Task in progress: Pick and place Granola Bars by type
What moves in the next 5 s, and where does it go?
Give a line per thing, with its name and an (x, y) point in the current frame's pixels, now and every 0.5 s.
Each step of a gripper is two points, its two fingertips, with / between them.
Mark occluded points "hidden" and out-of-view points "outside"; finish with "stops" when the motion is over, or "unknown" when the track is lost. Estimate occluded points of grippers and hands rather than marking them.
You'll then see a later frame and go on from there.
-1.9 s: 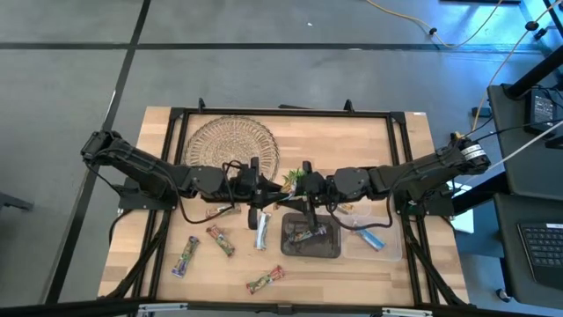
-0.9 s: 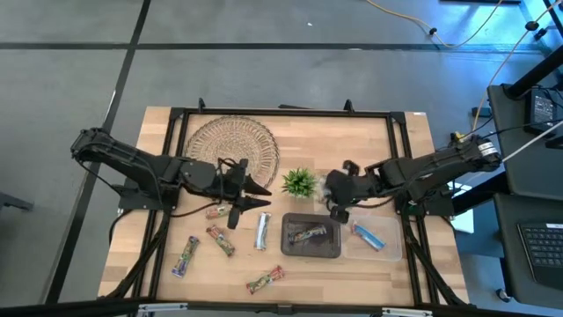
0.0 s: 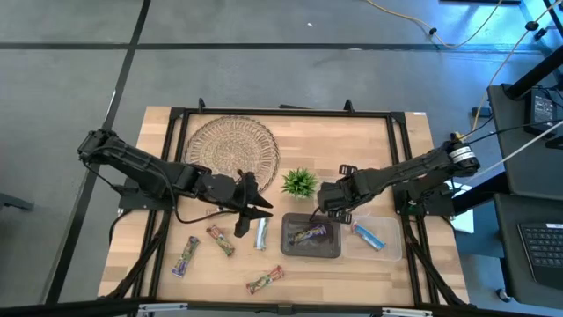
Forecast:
robot's left gripper: (272, 208)/(272, 215) (270, 207)/(270, 214) (270, 208)/(270, 215) (270, 204)/(270, 215) (265, 197)/(269, 212) (257, 205)/(266, 217) (257, 219)/(268, 229) (256, 228)/(267, 237) (255, 230)/(267, 239) (255, 231)/(265, 238) (256, 231)/(259, 234)
robot's right gripper: (338, 197)/(339, 192) (349, 200)/(350, 196) (350, 205)/(350, 199) (351, 205)/(353, 194) (341, 204)/(345, 193) stops

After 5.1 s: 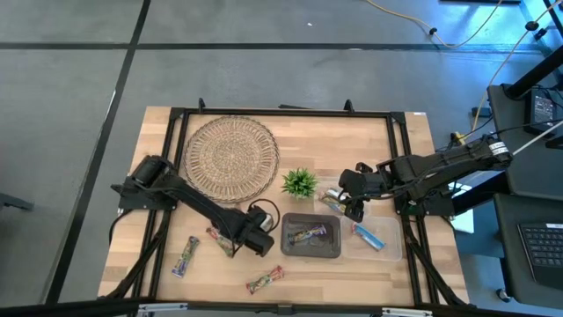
blue and silver granola bar: (263, 229) (279, 208) (297, 203) (300, 202) (299, 200) (299, 200) (300, 201) (319, 199) (330, 197) hidden hidden
robot's left gripper: (255, 230)/(258, 233) (271, 206)/(273, 209) (299, 209)/(300, 214) (300, 205)/(301, 210) (300, 201)/(301, 206) (300, 202)/(301, 206) (300, 203)/(301, 210) (277, 200)/(280, 214) (265, 214)/(266, 227) (250, 212)/(252, 223) (225, 201)/(230, 210)
robot's right gripper: (341, 203)/(344, 192) (325, 203)/(327, 193) (308, 204)/(307, 191) (307, 208)/(303, 185) (299, 216)/(293, 193) (297, 211)/(294, 197) (296, 207)/(295, 201) (302, 210)/(302, 205) (333, 189)/(335, 185) (337, 193)/(339, 189) (338, 197)/(340, 193)

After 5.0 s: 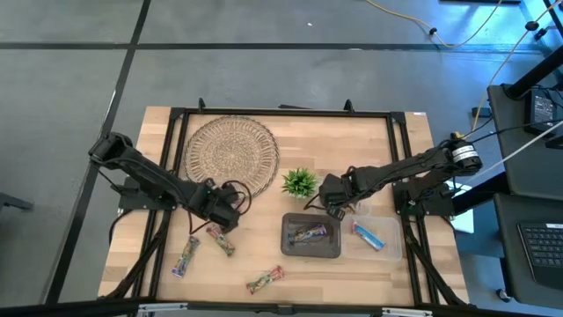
robot's left gripper: (225, 201)/(230, 210) (216, 203)/(222, 211) (220, 206)/(225, 214) (220, 205)/(228, 216) (220, 205)/(227, 217) (221, 209)/(227, 219) (225, 214)/(227, 217) (237, 207)/(239, 210) (274, 194)/(274, 199) (285, 198)/(284, 203) (286, 200)/(285, 205)
robot's right gripper: (338, 197)/(340, 193) (337, 201)/(342, 193) (337, 202)/(342, 193) (337, 202)/(342, 193) (337, 202)/(342, 193) (337, 202)/(342, 193) (337, 200)/(342, 191) (329, 195)/(333, 186) (300, 211)/(300, 198) (292, 213)/(292, 200) (290, 215)/(289, 195)

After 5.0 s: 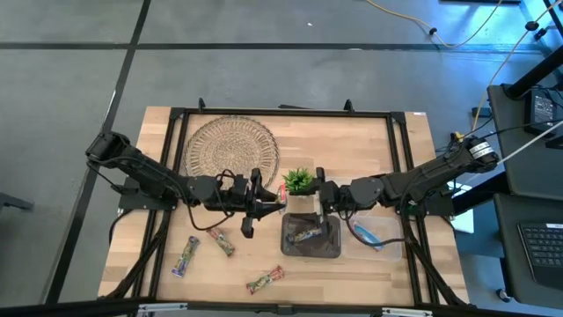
red and green granola bar: (282, 198) (282, 196) (282, 195) (283, 194) (289, 197) (294, 200) (305, 204) (333, 215) (359, 226) (367, 225) hidden
robot's left gripper: (286, 200)/(285, 205) (286, 200)/(285, 205) (286, 198)/(285, 203) (286, 195)/(286, 200) (295, 201)/(295, 207) (296, 201)/(295, 207) (292, 198)/(292, 207) (273, 208)/(270, 220) (271, 211)/(268, 223) (255, 208)/(255, 219) (249, 216)/(250, 224)
robot's right gripper: (290, 215)/(289, 195) (281, 214)/(280, 196) (281, 212)/(279, 198) (280, 209)/(279, 195) (280, 212)/(279, 198) (280, 210)/(280, 202) (282, 210)/(281, 205) (323, 217)/(324, 214) (360, 240)/(362, 237) (372, 240)/(374, 236) (371, 240)/(374, 237)

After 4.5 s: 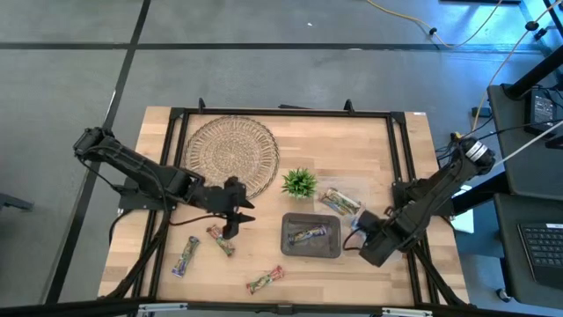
red and green granola bar: (367, 225) hidden hidden hidden (362, 240) stops
robot's left gripper: (255, 208)/(255, 219) (249, 216)/(250, 224) (249, 216)/(250, 224) (249, 215)/(251, 227) (267, 239)/(266, 253) (271, 269)/(274, 283) (266, 272)/(271, 286) (261, 273)/(265, 286) (260, 272)/(263, 284) (260, 275)/(261, 280) (282, 253)/(283, 258)
robot's right gripper: (372, 240)/(374, 236) (371, 240)/(374, 237) (371, 240)/(373, 236) (372, 243)/(378, 233) (371, 248)/(374, 235) (370, 241)/(373, 228) (369, 240)/(372, 226) (367, 238)/(369, 224) (366, 238)/(369, 224) (364, 238)/(366, 224) (332, 236)/(334, 221)

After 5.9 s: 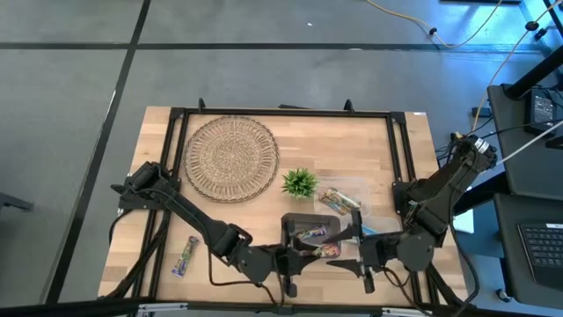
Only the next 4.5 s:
red and green granola bar: (320, 252) (324, 247) (328, 242) (331, 238) (332, 239) (335, 240) (346, 238) (360, 235) hidden hidden
robot's left gripper: (322, 247)/(322, 253) (320, 241)/(320, 246) (324, 239)/(324, 245) (332, 234)/(332, 239) (332, 233)/(332, 239) (332, 234)/(332, 239) (321, 224)/(323, 236) (294, 220)/(298, 232) (276, 226)/(279, 237) (263, 224)/(266, 235)
robot's right gripper: (326, 262)/(322, 242) (331, 253)/(330, 232) (338, 248)/(337, 228) (332, 246)/(332, 225) (329, 246)/(329, 227) (329, 246)/(328, 238) (335, 242)/(334, 234) (359, 235)/(360, 229) (365, 239)/(367, 234) (363, 238)/(365, 234)

